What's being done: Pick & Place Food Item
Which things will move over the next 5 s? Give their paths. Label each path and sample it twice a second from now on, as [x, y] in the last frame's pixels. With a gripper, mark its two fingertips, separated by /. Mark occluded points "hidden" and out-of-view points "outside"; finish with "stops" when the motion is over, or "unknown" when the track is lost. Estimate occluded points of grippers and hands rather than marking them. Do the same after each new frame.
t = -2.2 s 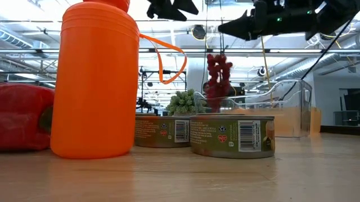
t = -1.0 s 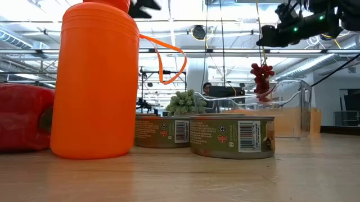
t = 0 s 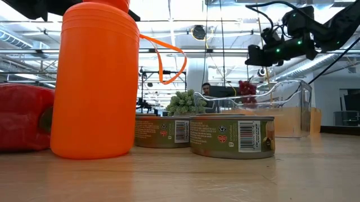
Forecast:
red grape bunch: [247, 99] [249, 107] hidden hidden hidden hidden hidden hidden hidden hidden hidden
robot's left gripper: [133, 28]/[141, 18] [133, 29]/[141, 19] [133, 29]/[141, 19] [134, 29]/[141, 19] [134, 29]/[141, 19] [134, 30]/[141, 18] [134, 31]/[141, 20] [134, 32]/[141, 21] [133, 33]/[141, 23] [135, 34]/[142, 22] [132, 44]/[135, 32]
robot's right gripper: [244, 64]/[244, 64] [244, 75]/[244, 75] [249, 84]/[249, 84] [248, 94]/[248, 94] [243, 94]/[248, 93] [239, 68]/[244, 70] [274, 93]/[281, 90] [292, 115]/[294, 114] [276, 115]/[276, 115] [257, 94]/[257, 94] [246, 68]/[246, 68]

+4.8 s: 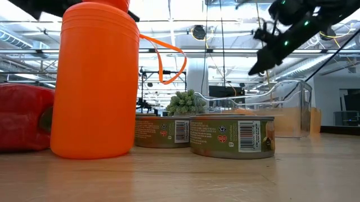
robot's left gripper: [140, 35]/[140, 19] [103, 77]/[105, 72] [80, 97]/[85, 90] [91, 106]/[99, 99] [82, 116]/[90, 112] [67, 114]/[77, 115] [69, 116]/[80, 114] [89, 91]/[102, 86] [100, 91]/[104, 86] [97, 101]/[98, 102] [99, 101]/[101, 107]
robot's right gripper: [248, 74]/[248, 74] [242, 66]/[242, 66] [237, 75]/[243, 74] [237, 76]/[244, 75] [238, 77]/[245, 77] [238, 78]/[245, 77] stops

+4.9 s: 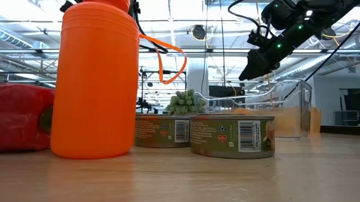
green apple: hidden hidden hidden hidden [130, 120] hidden [134, 118] [150, 117] [166, 119] [158, 120] [159, 120]
robot's left gripper: [98, 101]/[101, 106] [103, 99]/[108, 106] [104, 109]/[111, 116] [113, 113]/[121, 118] [136, 93]/[145, 99] [135, 109]/[142, 113] [133, 97]/[141, 91] [135, 90]/[142, 90] [156, 89]/[168, 82] [161, 84]/[170, 82] [153, 96]/[168, 91]

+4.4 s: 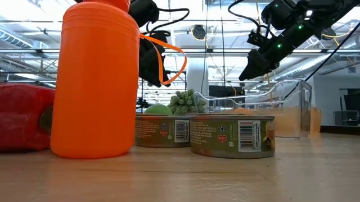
green apple: [158, 120] [159, 120] [160, 120] [161, 120] [160, 120] [157, 119] [178, 67] [186, 50] [188, 43] [191, 35] [191, 30]
robot's left gripper: [162, 86]/[170, 85] [154, 90]/[167, 87] [157, 105]/[174, 100] [155, 102]/[172, 100] [155, 117]/[171, 117] [156, 118]/[168, 120] [177, 59]/[188, 53] [188, 43]/[194, 28] [190, 39]/[194, 22] [191, 37]/[195, 20] [196, 36]/[197, 16]
robot's right gripper: [239, 80]/[245, 79] [239, 80]/[246, 80] [239, 80]/[246, 80] [239, 80]/[246, 79] [239, 80]/[246, 79] [239, 80]/[246, 79] [238, 80]/[243, 79] [237, 77]/[237, 75] [215, 58]/[213, 51] [192, 42]/[197, 26] [189, 35]/[195, 19]

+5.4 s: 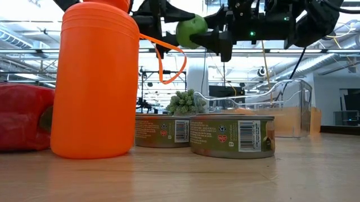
green apple: [192, 31] [219, 53] [246, 75] [273, 97] [277, 112] [278, 116] [288, 118] stops
robot's left gripper: [194, 34]/[195, 14] [177, 33]/[179, 14] [174, 44]/[179, 28] [172, 47]/[179, 31] [172, 48]/[179, 32] [172, 48]/[179, 32] [172, 48]/[179, 33] [170, 58]/[177, 42] [134, 88]/[138, 71] [80, 90]/[76, 66] [57, 96]/[23, 72]
robot's right gripper: [189, 38]/[195, 25] [194, 53]/[200, 43] [230, 63]/[239, 59] [265, 95]/[276, 92] [267, 112]/[277, 112] [260, 112]/[271, 112] [258, 103]/[270, 103] [250, 74]/[258, 82] stops

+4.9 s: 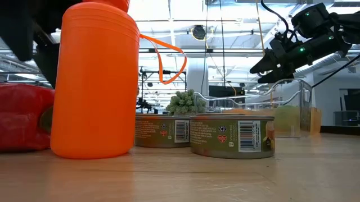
red bell pepper: [24, 117] [25, 116] [26, 116] [50, 101] [108, 64] [167, 28] [199, 39] [205, 44] [206, 47] [206, 48] [203, 49]
orange water bottle: [94, 79] [96, 79] [98, 79] [101, 79] [104, 79] [107, 79] stops
robot's left gripper: [60, 88]/[27, 62] [41, 117]/outside [36, 124]/outside [64, 102]/[47, 94] [110, 44]/[109, 42] [165, 17]/[170, 14] [195, 38]/[200, 36] [199, 41]/[204, 39] [199, 43]/[204, 41] [199, 44]/[204, 43] [197, 42]/[203, 41]
robot's right gripper: [249, 72]/[257, 81] [249, 73]/[257, 81] [250, 73]/[257, 82] [250, 73]/[257, 82] [249, 72]/[256, 81] [245, 55]/[247, 65] [240, 32]/[236, 45] [224, 27]/[223, 34] [212, 30]/[212, 37] [212, 34]/[212, 38] [212, 39]/[214, 40]

